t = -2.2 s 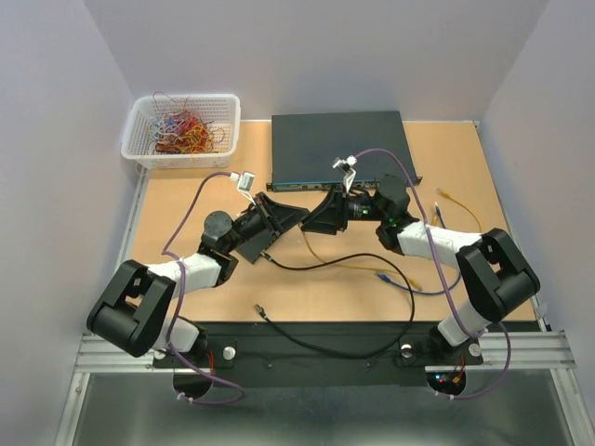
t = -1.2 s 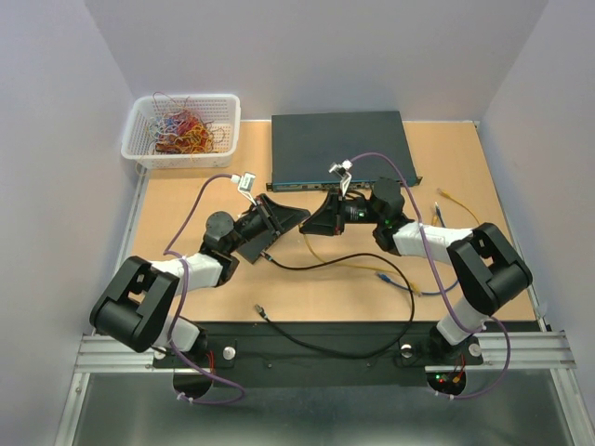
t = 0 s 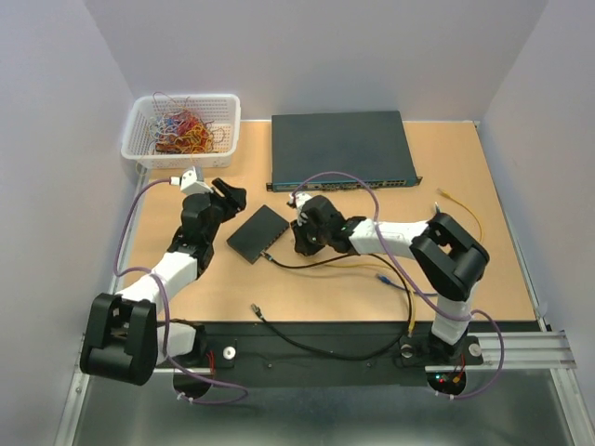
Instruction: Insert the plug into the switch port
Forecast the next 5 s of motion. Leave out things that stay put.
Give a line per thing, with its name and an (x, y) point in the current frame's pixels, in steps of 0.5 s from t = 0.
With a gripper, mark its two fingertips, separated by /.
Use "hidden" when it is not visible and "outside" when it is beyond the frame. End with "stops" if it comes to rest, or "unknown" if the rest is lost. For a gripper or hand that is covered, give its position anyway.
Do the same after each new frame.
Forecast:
small black network switch: (258, 234) (254, 233) (251, 232) (250, 231) (250, 231) (251, 231) (262, 233) (274, 237) (283, 242) (288, 242) (291, 240)
yellow ethernet cable: (372, 267) (366, 263) (360, 260) (358, 260) (357, 260) (356, 259) (363, 259) (373, 259) (385, 259) (389, 259) (391, 257)
black ethernet cable: (337, 307) (335, 308) (332, 310) (329, 311) (329, 311) (329, 311) (333, 307) (339, 302) (345, 297) stops
robot's left gripper: (228, 197)/(242, 189) (224, 219)/(237, 210) (232, 221)/(244, 213) (233, 220)/(245, 213) (235, 219)/(246, 213) (241, 217)/(253, 212) (251, 220)/(263, 215) (264, 225)/(276, 222) (269, 237)/(280, 236) (273, 235)/(284, 234) (278, 235)/(290, 235)
robot's right gripper: (296, 247)/(298, 246) (282, 249)/(283, 247) (277, 246)/(279, 244) (276, 249)/(277, 247) (276, 245)/(278, 243) (277, 243)/(279, 241) (287, 240)/(289, 238) (300, 243)/(302, 241) (306, 247)/(307, 244) (307, 246)/(308, 244) (312, 247)/(313, 244)

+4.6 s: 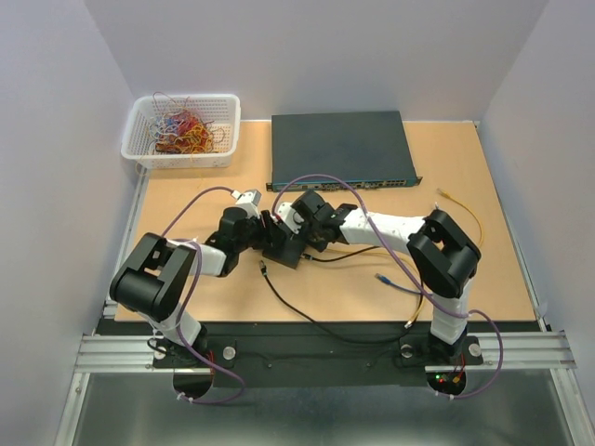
small black network switch: (288, 242) (292, 239) (293, 238) (297, 238) (300, 238) (290, 233) (268, 226) (221, 227) (195, 228) (186, 228) (184, 228)
yellow ethernet cable: (390, 258) (392, 257) (392, 256) (396, 257) (399, 259) (391, 258) (370, 255) (317, 255) (287, 251) (278, 245) (278, 244)
black ethernet cable: (346, 295) (348, 293) (349, 293) (352, 293) (354, 294) (348, 296) (334, 295) (282, 295) (253, 295) (247, 292) (246, 292)
robot's left gripper: (275, 235)/(286, 234) (279, 234)/(291, 234) (280, 232)/(292, 231) (284, 233)/(295, 233) (264, 225)/(275, 223) (258, 216)/(269, 214) (246, 208)/(257, 206) (218, 202)/(231, 197) (207, 211)/(222, 204) (209, 199)/(225, 192) (223, 188)/(240, 182)
robot's right gripper: (308, 246)/(309, 244) (312, 245)/(313, 243) (312, 243)/(314, 241) (300, 250)/(311, 234) (313, 244)/(331, 230) (307, 242)/(327, 233) (281, 235)/(299, 225) (230, 238)/(244, 222) (188, 243)/(203, 222) (221, 225)/(241, 204) (268, 189)/(295, 177)

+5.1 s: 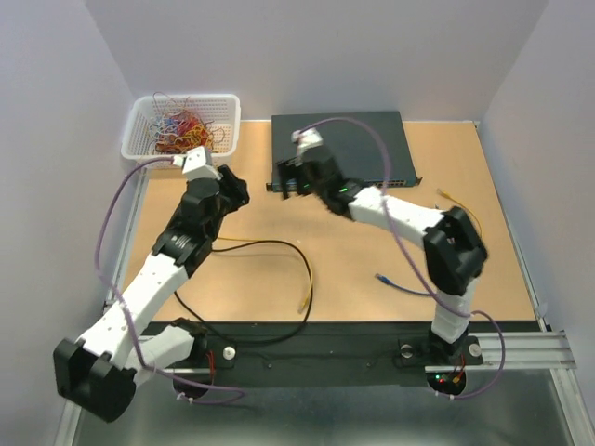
blue ethernet cable: (431, 264) (431, 264) (430, 264) (428, 263) (426, 263) (384, 252) (347, 270) (342, 270) stops
robot's left gripper: (228, 187)/(245, 182) (256, 187)/(271, 183) (261, 196)/(275, 193) (260, 195)/(274, 193) (260, 196)/(274, 193) (261, 197)/(275, 195) (276, 200)/(288, 201) (301, 209)/(311, 211) (309, 204)/(317, 205) stops
robot's right gripper: (281, 182)/(309, 172) (427, 180)/(453, 194) (424, 210)/(448, 222) (434, 214)/(451, 224) (438, 214)/(445, 217) (422, 197)/(422, 197) (333, 222)/(333, 222) (318, 223)/(318, 223) (314, 226)/(314, 226) stops

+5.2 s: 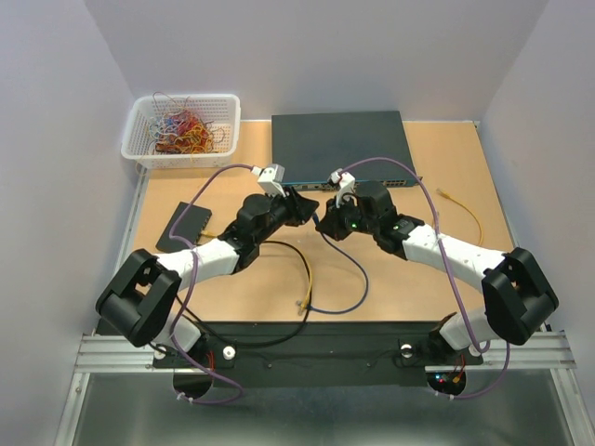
blue ethernet cable: (340, 270) (339, 269) (339, 269) (339, 276) (334, 287) (333, 285) (332, 283) (333, 282) (335, 281) stops
robot's left gripper: (311, 202)/(318, 203) (314, 203)/(319, 203) (317, 203)/(320, 204) (321, 215)/(322, 217) (320, 222)/(321, 223) (316, 220)/(316, 221) (315, 219)/(315, 221) (315, 219)/(315, 221) (318, 218)/(318, 220) (320, 216)/(320, 218) (322, 216)/(322, 218)
robot's right gripper: (315, 228)/(315, 228) (312, 220)/(312, 220) (309, 221)/(316, 216) (317, 225)/(319, 214) (316, 229)/(317, 221) (315, 231)/(315, 225) (312, 231)/(312, 226) (316, 230)/(314, 224) (316, 233)/(314, 227) stops

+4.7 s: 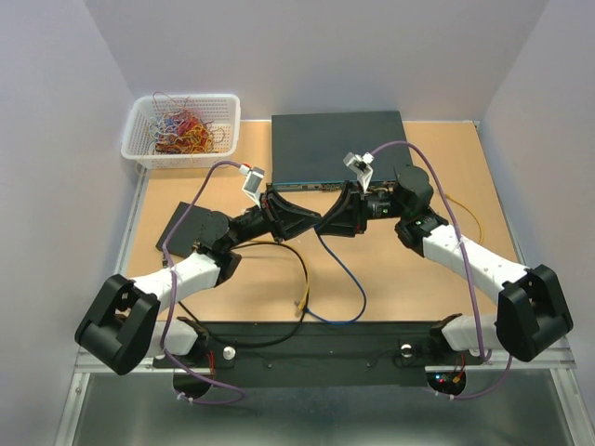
large dark rack switch: (341, 151) (341, 151) (341, 151) (341, 151) (341, 151) (341, 151) (341, 151) (341, 151) (350, 158) stops
blue ethernet cable: (338, 280) (339, 280) (340, 278) (342, 274) (330, 267) (313, 255) (309, 249) (312, 255) (320, 262) stops
robot's left gripper: (321, 216)/(321, 218) (322, 216)/(323, 218) (318, 205)/(322, 215) (287, 183)/(301, 189) (261, 172)/(280, 172) (257, 172)/(276, 171) (270, 178)/(284, 178) (272, 180)/(285, 180) (289, 200)/(303, 201) (291, 207)/(304, 207) (288, 209)/(301, 209)
robot's right gripper: (316, 233)/(314, 229) (315, 233)/(315, 232) (313, 227)/(313, 226) (323, 218)/(325, 218) (319, 216)/(321, 215) (319, 202)/(321, 202) (324, 196)/(327, 195) (332, 208)/(334, 208) (341, 213)/(344, 212) (344, 219)/(346, 218) (341, 213)/(343, 212)

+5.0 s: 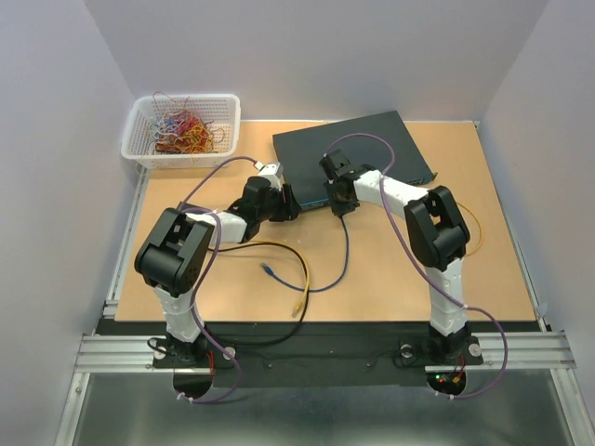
blue ethernet cable: (320, 259) (320, 259) (321, 258) (320, 258) (319, 257) (318, 256) (317, 253) (316, 251) (314, 252) (312, 254) (304, 264)
robot's left gripper: (288, 209)/(301, 209) (286, 212)/(299, 212) (285, 212)/(298, 213) (285, 212)/(298, 213) (285, 212)/(298, 213) (285, 212)/(298, 213) (285, 212)/(298, 213) (285, 213)/(298, 214) (284, 213)/(297, 214) (278, 203)/(292, 203) (307, 204)/(319, 207)
robot's right gripper: (341, 213)/(343, 212) (343, 211)/(345, 211) (342, 210)/(345, 210) (342, 209)/(344, 209) (341, 210)/(343, 210) (339, 208)/(342, 208) (338, 203)/(340, 203) (334, 201)/(337, 201) (334, 203)/(336, 203) (334, 202)/(336, 202) (316, 212)/(318, 211)

